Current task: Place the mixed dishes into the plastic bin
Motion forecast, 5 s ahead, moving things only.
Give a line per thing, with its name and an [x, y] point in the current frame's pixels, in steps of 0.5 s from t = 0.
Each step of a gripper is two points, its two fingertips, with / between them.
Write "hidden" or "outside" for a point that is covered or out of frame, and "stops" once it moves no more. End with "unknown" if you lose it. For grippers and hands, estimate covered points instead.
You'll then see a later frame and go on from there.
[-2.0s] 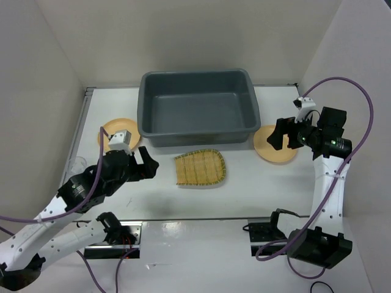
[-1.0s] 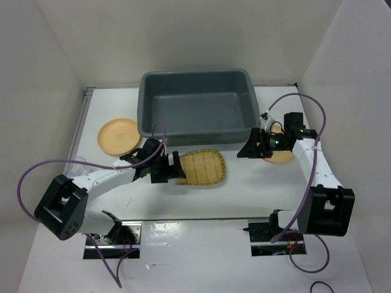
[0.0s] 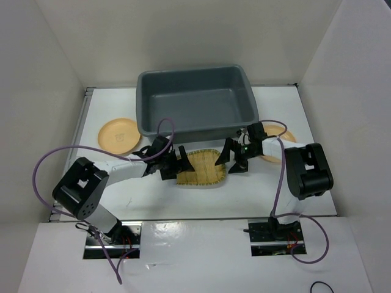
woven bamboo tray: [200, 167] [208, 165] [212, 159] [202, 115] [197, 97] [199, 104] [197, 109] [194, 108] stops
robot's left gripper: [177, 177]/[193, 170] [188, 175]/[203, 169] [190, 176]/[206, 172] [166, 170]/[180, 166] [154, 176]/[168, 170] [155, 170]/[173, 165] [152, 165]/[170, 159] [153, 160]/[170, 154] [150, 156]/[167, 151] [144, 173]/[156, 167] [144, 176]/[156, 169]
robot's right gripper: [216, 164]/[228, 171] [216, 167]/[219, 168] [221, 162]/[223, 162] [216, 127]/[217, 126] [207, 93]/[209, 93] [208, 101]/[209, 101] [207, 107]/[208, 107] [204, 97]/[214, 99] [272, 52]/[290, 58] [294, 144]/[309, 151] [287, 150]/[299, 156]

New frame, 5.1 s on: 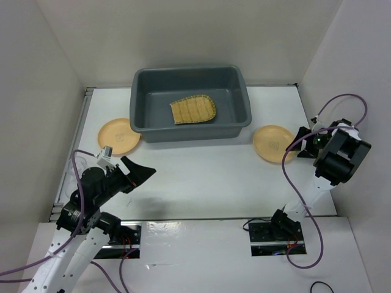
round tan plate: [275, 144] [270, 146] [281, 98] [224, 79] [192, 100] [192, 107] stops
round tan plate: [119, 136] [119, 136] [119, 136] [119, 136] [119, 136] [119, 136] [119, 136] [119, 136] [120, 136] [119, 133] [111, 115]
robot's left gripper: [144, 177]/[155, 169] [144, 178]/[155, 170] [144, 178]/[155, 170] [143, 174]/[157, 166] [143, 167]/[159, 159] [143, 162]/[160, 154] [113, 129]/[130, 116] [93, 144]/[101, 126] [96, 148]/[105, 131] [105, 144]/[106, 142] [101, 138]/[101, 138]
robot's right gripper: [286, 150]/[297, 155] [285, 153]/[285, 153] [314, 99]/[314, 99] [230, 81]/[230, 81] [210, 94]/[210, 94] [208, 102]/[211, 101] [205, 83]/[217, 79] [232, 59]/[250, 43] [259, 47]/[283, 32] [262, 49]/[286, 39] [268, 48]/[293, 40]

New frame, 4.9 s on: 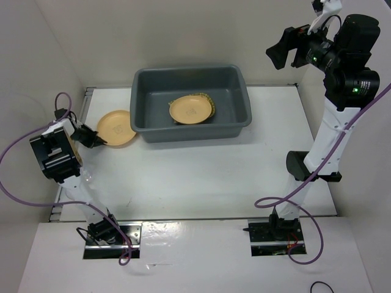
round tan plate: [190, 109] [190, 109] [190, 109] [190, 109] [189, 110] [183, 113] [186, 110] stops
round tan plate: [117, 128] [93, 72] [162, 43] [184, 82] [189, 101] [187, 106] stops
robot's left gripper: [105, 142]/[105, 142] [88, 93]/[88, 93] [160, 64]/[160, 64] [175, 102]/[175, 102] [173, 112]/[174, 111] [170, 113]/[182, 102] [123, 63]/[142, 51] [139, 123]/[154, 115] [165, 114]/[180, 107] [162, 117]/[178, 107] [166, 109]/[179, 95]

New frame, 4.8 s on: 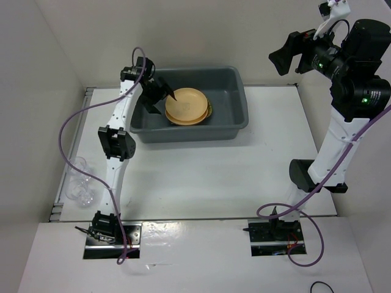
round tan plate: [186, 104] [186, 104] [186, 104] [186, 104] [186, 104] [187, 104] [191, 105] [193, 105] [194, 105] [193, 107] [192, 108]
robot's left gripper: [162, 113]/[176, 100] [169, 120]/[183, 107] [156, 94]/[171, 85] [153, 102]/[170, 98] [157, 106]/[172, 103] [166, 104]/[175, 102] [173, 105]/[173, 105] [175, 104]/[175, 104] [176, 106]/[176, 106] [163, 106]/[179, 102] [151, 90]/[171, 84]
robot's right gripper: [270, 53]/[296, 44] [270, 53]/[296, 44] [270, 55]/[295, 46] [270, 60]/[296, 52] [272, 61]/[298, 54] stops

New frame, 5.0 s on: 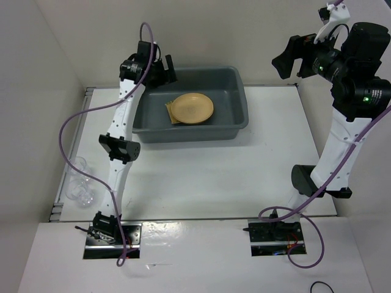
clear plastic cup: [79, 169] [79, 169] [79, 169] [79, 169] [80, 153] [131, 112] [158, 108] [162, 118] stops
robot's left gripper: [159, 87]/[177, 81] [88, 133]/[107, 119] [79, 160]/[93, 143] [79, 171]/[93, 155] [88, 158]/[89, 157] [127, 80]/[128, 79] [171, 113]/[172, 113] [165, 122]/[166, 122] [136, 99]/[158, 95] [83, 160]/[101, 141] [94, 180]/[109, 163]
robot's right gripper: [273, 58]/[299, 52] [270, 58]/[295, 51] [266, 57]/[289, 50] [264, 59]/[287, 52] [264, 61]/[287, 55] [265, 61]/[288, 55] [270, 64]/[295, 56] [270, 65]/[295, 57] [270, 64]/[295, 56] [266, 60]/[290, 53] [262, 56]/[284, 48]

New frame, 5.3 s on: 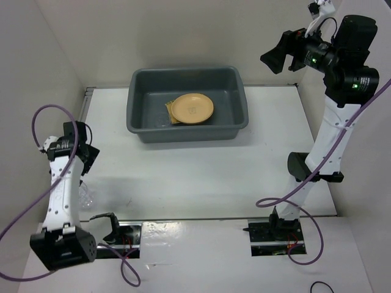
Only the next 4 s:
clear plastic cup: [80, 195] [80, 195] hidden [78, 128] [133, 80] [150, 103] [151, 110] stops
robot's left gripper: [79, 181]/[91, 160] [75, 191]/[84, 172] [86, 182]/[86, 181] [78, 118]/[78, 118] [146, 75]/[146, 75] [156, 99]/[157, 99] [156, 107]/[157, 107] [139, 94]/[157, 87] [106, 94]/[128, 83]
robot's right gripper: [261, 55]/[282, 47] [260, 55]/[281, 48] [261, 55]/[282, 48] [261, 54]/[283, 47] [264, 55]/[287, 48] [268, 56]/[292, 49] [269, 59]/[293, 52] [268, 61]/[293, 54] [271, 58]/[297, 52]

